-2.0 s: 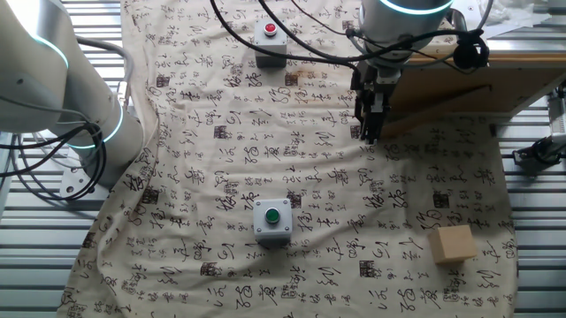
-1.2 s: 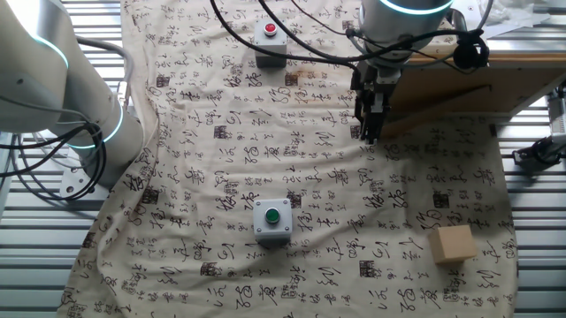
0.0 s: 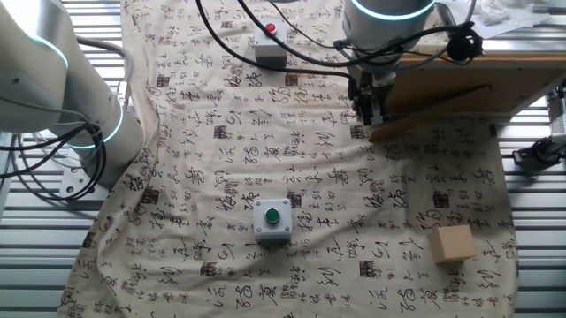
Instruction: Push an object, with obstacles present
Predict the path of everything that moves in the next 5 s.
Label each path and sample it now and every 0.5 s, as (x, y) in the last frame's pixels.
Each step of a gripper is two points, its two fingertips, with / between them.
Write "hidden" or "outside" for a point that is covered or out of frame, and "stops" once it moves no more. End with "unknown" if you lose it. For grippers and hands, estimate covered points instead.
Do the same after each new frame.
gripper: (361, 116)/(361, 116) (361, 116)/(361, 116) (361, 116)/(361, 116) (360, 119)/(360, 119) (360, 119)/(360, 119) (360, 130)/(360, 130) (389, 162)/(389, 162) (438, 197)/(438, 197) (485, 215)/(485, 215) (480, 218)/(480, 218) (479, 222)/(479, 222)

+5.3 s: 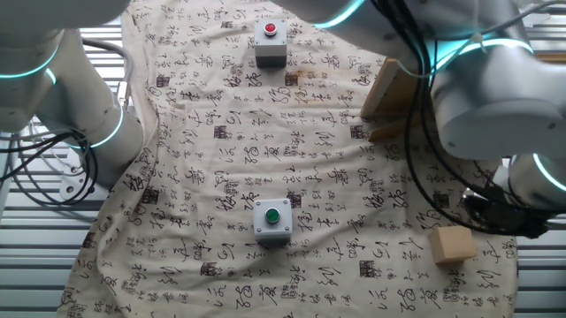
gripper: (479, 222)/(479, 222) (484, 220)/(484, 220) (481, 221)/(481, 221) (481, 222)/(481, 222) (480, 224)/(480, 224) (480, 224)/(480, 224) (478, 224)/(478, 224) (480, 223)/(480, 223) (480, 224)/(480, 224) (497, 247)/(497, 247) (498, 252)/(498, 252)

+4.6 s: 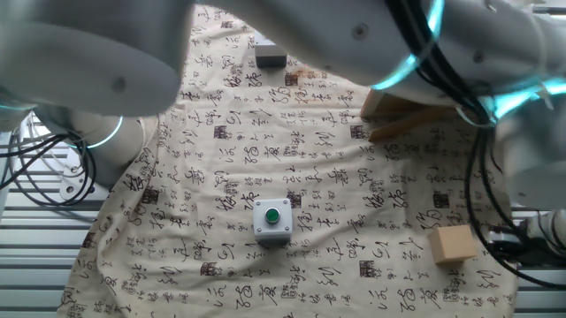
gripper: (500, 252)/(500, 252) (496, 251)/(496, 251) (495, 248)/(495, 248) (494, 247)/(494, 247) (493, 247)/(493, 247) (493, 248)/(493, 248) (493, 247)/(493, 247) (492, 247)/(492, 247) (488, 246)/(488, 246) (487, 239)/(487, 239) (487, 236)/(487, 236)

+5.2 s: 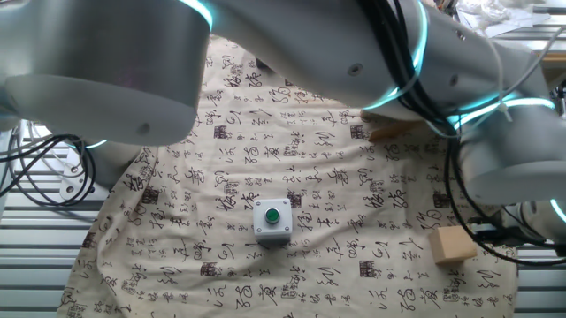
wooden cube: (453, 245) (453, 245) (450, 245) (446, 245) (438, 244) (428, 243) (416, 241) (400, 238) (388, 233) (376, 225) (364, 217)
gripper: (486, 236)/(486, 236) (485, 238)/(485, 238) (482, 240)/(482, 240) (474, 245)/(474, 245) (464, 248)/(464, 248) (451, 247)/(451, 247) (439, 244)/(439, 244) (426, 243)/(426, 243) (413, 236)/(413, 236) (398, 228)/(398, 228) (387, 219)/(387, 219)

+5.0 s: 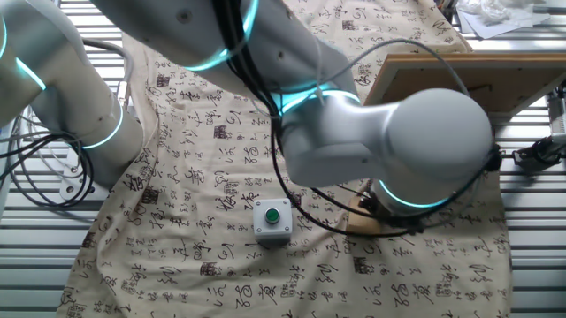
wooden cube: (364, 217) (358, 210) (356, 208) (356, 208) (356, 209) (356, 210) (356, 210) (355, 210) (347, 206) (339, 203) (333, 201)
gripper: (387, 219)/(387, 219) (379, 212)/(379, 212) (377, 210)/(377, 210) (378, 209)/(378, 209) (378, 209)/(378, 209) (378, 211)/(378, 211) (378, 209)/(378, 209) (378, 208)/(378, 208) (369, 203)/(369, 203) (360, 196)/(360, 196) (353, 189)/(353, 189)

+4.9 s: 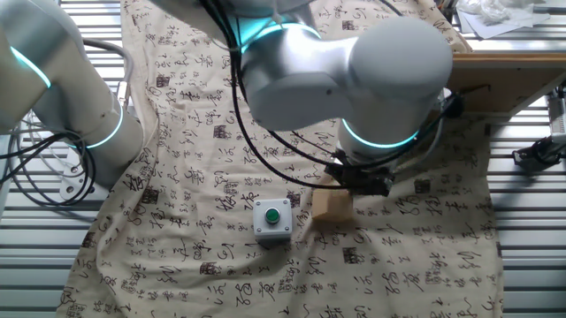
gripper: (354, 190)/(354, 190) (353, 188)/(353, 188) (355, 203)/(355, 203) (349, 216)/(349, 216) (336, 224)/(336, 224) (332, 229)/(332, 229) (334, 229)/(334, 229) (333, 228)/(333, 228) (331, 226)/(331, 226) (332, 220)/(332, 220) (332, 213)/(332, 213)

